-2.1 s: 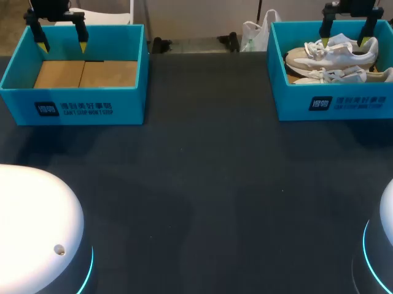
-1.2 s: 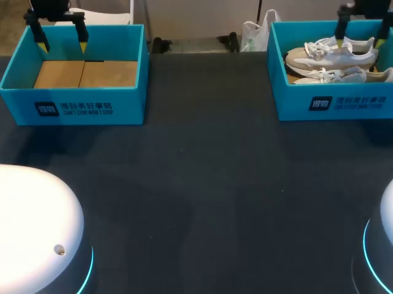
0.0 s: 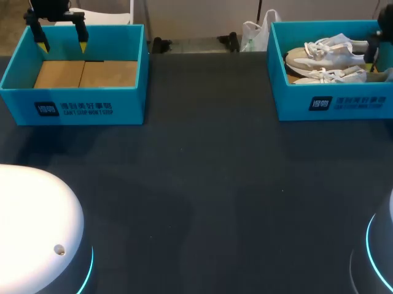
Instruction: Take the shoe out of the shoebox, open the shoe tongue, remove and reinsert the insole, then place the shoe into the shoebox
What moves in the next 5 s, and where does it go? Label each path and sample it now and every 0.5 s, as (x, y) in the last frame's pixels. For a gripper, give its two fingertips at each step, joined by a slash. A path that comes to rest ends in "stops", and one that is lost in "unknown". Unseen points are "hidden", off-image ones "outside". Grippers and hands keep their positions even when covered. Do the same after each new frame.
white sneaker: (348, 84) (348, 84) (348, 84) (348, 84) (348, 84) (348, 84) (349, 80) (351, 69) (353, 54) (354, 34) (335, 26)
robot's right gripper: (370, 72)/outside (375, 75)/outside (376, 80)/outside (375, 85)/outside (374, 89)/outside (375, 90)/outside (384, 91)/outside (392, 81)/outside outside outside (392, 27)/outside

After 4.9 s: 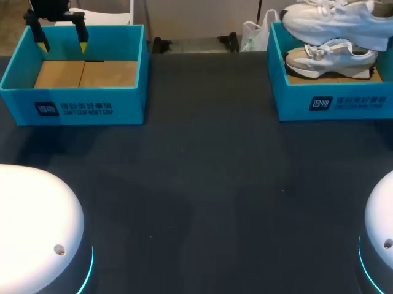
white sneaker: (343, 23) (305, 36) (286, 50) (267, 85) (247, 126) (237, 136) (223, 160) (211, 188) (204, 196) (199, 197) (196, 198)
robot's right gripper: outside (364, 42)/(370, 42) (345, 58)/(351, 58) (348, 68)/(353, 67) (312, 124)/(317, 124) (302, 137)/(306, 137) (287, 170)/(292, 170) (274, 189)/(279, 189) (264, 197)/(268, 197) (256, 197)/(260, 197) (248, 199)/(262, 198)

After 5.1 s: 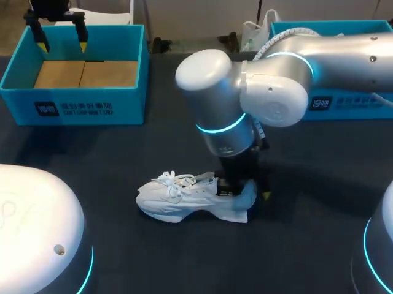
robot's right gripper: (246, 199)/(264, 198) (234, 183)/(269, 183) (241, 179)/(277, 170) (249, 182)/(277, 167) (267, 184)/(284, 165) (287, 187)/(286, 165) (292, 190)/(291, 166) (292, 200)/(292, 175) (290, 203)/(290, 176) (277, 209)/(278, 182) (265, 214)/(265, 187)

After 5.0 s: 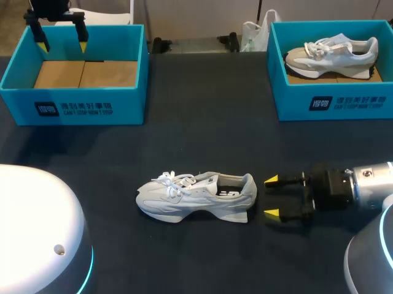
robot's left gripper: (50, 51)/(82, 50) (50, 51)/(82, 50) (50, 51)/(82, 50) (50, 51)/(82, 50) (50, 51)/(82, 50) (50, 51)/(82, 50) (50, 51)/(82, 50) (50, 51)/(82, 50) (76, 62)/(109, 58) (105, 89)/(141, 85) (108, 91)/(144, 87)
robot's right gripper: (265, 214)/(265, 187) (252, 214)/(253, 187) (246, 213)/(247, 186) (240, 213)/(240, 186) (235, 214)/(236, 187) (231, 215)/(233, 188) stops

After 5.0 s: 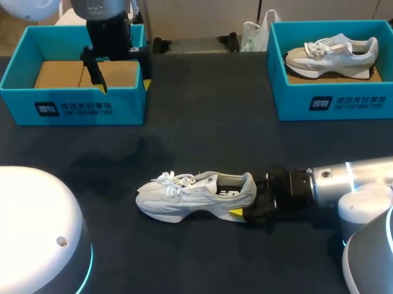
robot's left gripper: (108, 91)/(144, 87) (138, 116)/(175, 113) (168, 144)/(205, 145) (184, 165)/(220, 170) (188, 175)/(222, 180) (184, 180)/(217, 187) (184, 179)/(210, 185) (187, 182)/(202, 186) (189, 180)/(190, 181) (156, 178)/(157, 178) (139, 192)/(148, 191)

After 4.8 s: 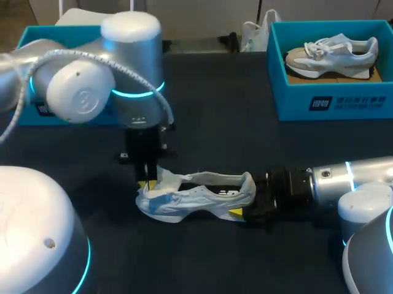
robot's left gripper: (147, 187)/(149, 187) (128, 191)/(145, 190) (131, 169)/(149, 169) (156, 134)/(159, 135) (167, 129)/(167, 129) (187, 136)/(187, 136) (198, 144)/(198, 144) (208, 154)/(208, 154) (214, 165)/(214, 166) (217, 177)/(217, 177) (221, 185)/(221, 185)

